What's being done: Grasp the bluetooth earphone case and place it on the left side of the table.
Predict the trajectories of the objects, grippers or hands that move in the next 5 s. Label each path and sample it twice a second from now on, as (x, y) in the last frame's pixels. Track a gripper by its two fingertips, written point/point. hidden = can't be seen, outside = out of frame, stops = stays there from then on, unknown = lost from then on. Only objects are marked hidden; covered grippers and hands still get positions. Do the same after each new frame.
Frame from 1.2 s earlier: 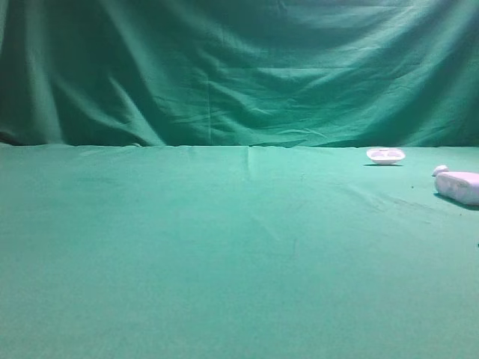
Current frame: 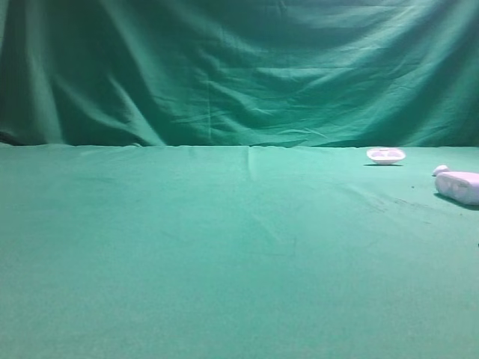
white earphone case: (462, 188) (462, 188) (462, 188) (462, 188) (462, 188) (466, 183) (472, 177) (222, 64) (58, 137) (52, 182) (51, 183)
black robot gripper: outside outside outside outside (434, 164)/(478, 164) (440, 174)/(478, 172) (448, 188)/(478, 183) (197, 67)/(246, 64) (31, 145)/(85, 144) (29, 130)/(90, 133) (43, 63)/(95, 73)

